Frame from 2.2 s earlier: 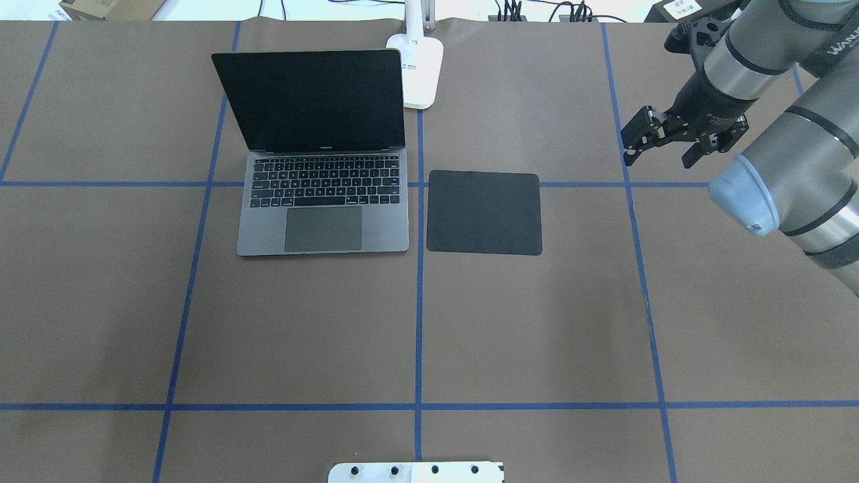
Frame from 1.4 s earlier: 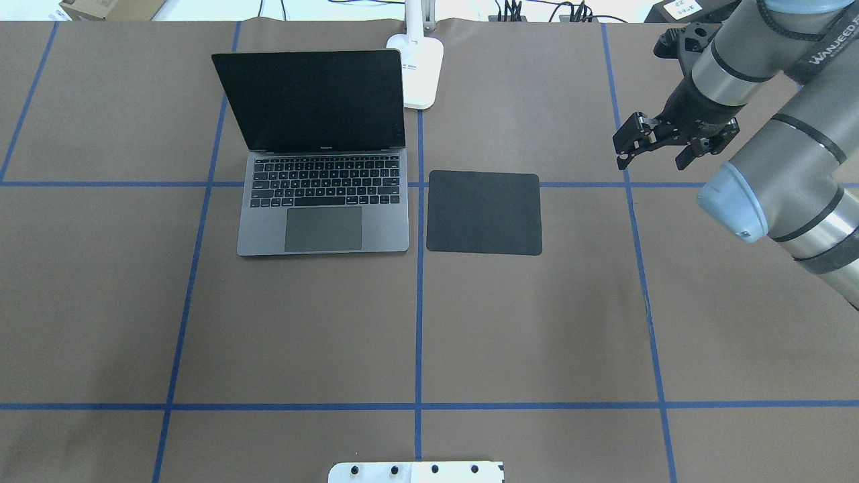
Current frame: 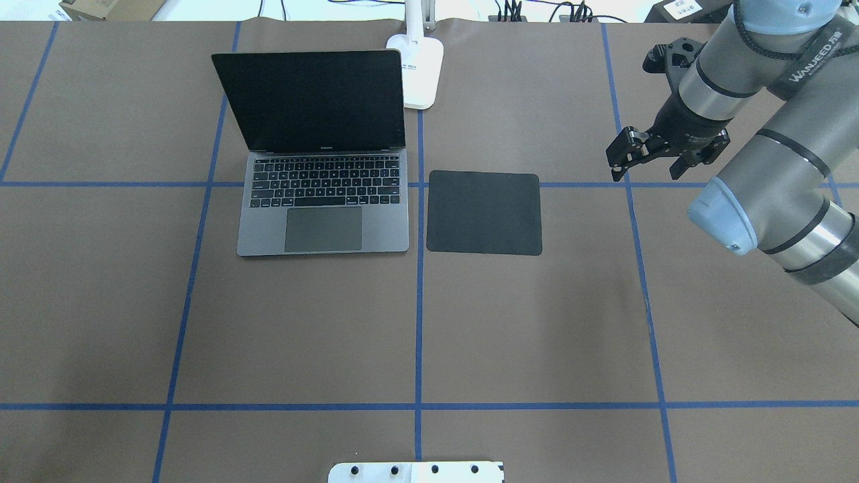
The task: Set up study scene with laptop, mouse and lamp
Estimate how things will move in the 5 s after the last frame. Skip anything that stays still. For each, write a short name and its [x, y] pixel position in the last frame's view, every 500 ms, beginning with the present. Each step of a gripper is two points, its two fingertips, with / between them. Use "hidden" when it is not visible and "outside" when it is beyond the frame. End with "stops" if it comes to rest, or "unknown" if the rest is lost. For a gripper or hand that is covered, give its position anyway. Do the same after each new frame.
white computer mouse: hidden hidden hidden hidden hidden hidden hidden hidden hidden [220, 435] [329, 365]
robot's left gripper: outside outside outside outside outside outside outside outside outside [209, 438]/[245, 429] [319, 363]/[355, 353]

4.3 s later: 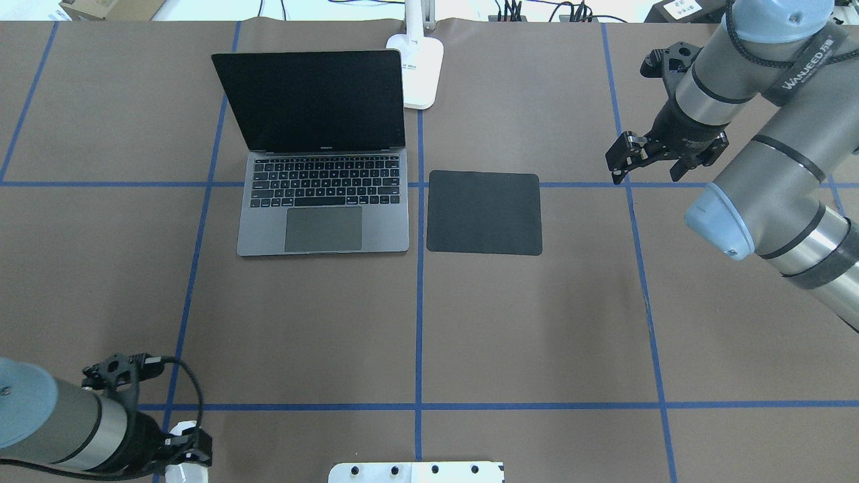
white computer mouse: [187, 456] [296, 386] [405, 317] [461, 266] [469, 236] [468, 225] [466, 216] stops
robot's left gripper: [173, 466]/[210, 458] [290, 383]/[326, 374] [386, 314]/[420, 304] [447, 262]/[480, 255] [450, 229]/[483, 227] [443, 213]/[474, 215] [448, 211]/[478, 212] [451, 210]/[483, 210] [443, 206]/[490, 206] [440, 192]/[489, 189] [322, 224]/[374, 224]
robot's right gripper: [616, 180]/[670, 177] [623, 182]/[676, 179] [652, 182]/[707, 180] [663, 180]/[718, 178] [664, 177]/[719, 176] [664, 177]/[719, 175] [665, 176]/[720, 175] [665, 175]/[720, 173] [666, 174]/[721, 172] [683, 166]/[737, 163] [753, 170]/[808, 164]

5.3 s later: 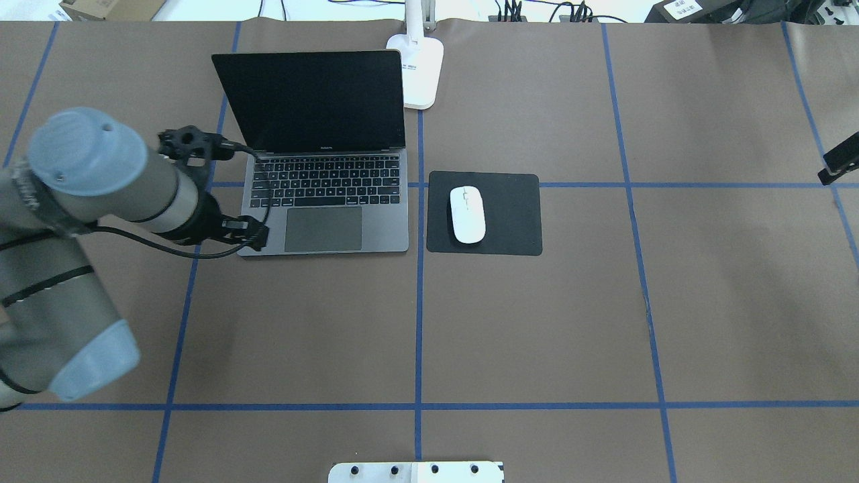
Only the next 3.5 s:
robot's left gripper: [204, 235]/[258, 241] outside/[17, 199] outside outside outside stops
robot's right gripper: [824, 179]/outside outside outside outside outside outside outside outside

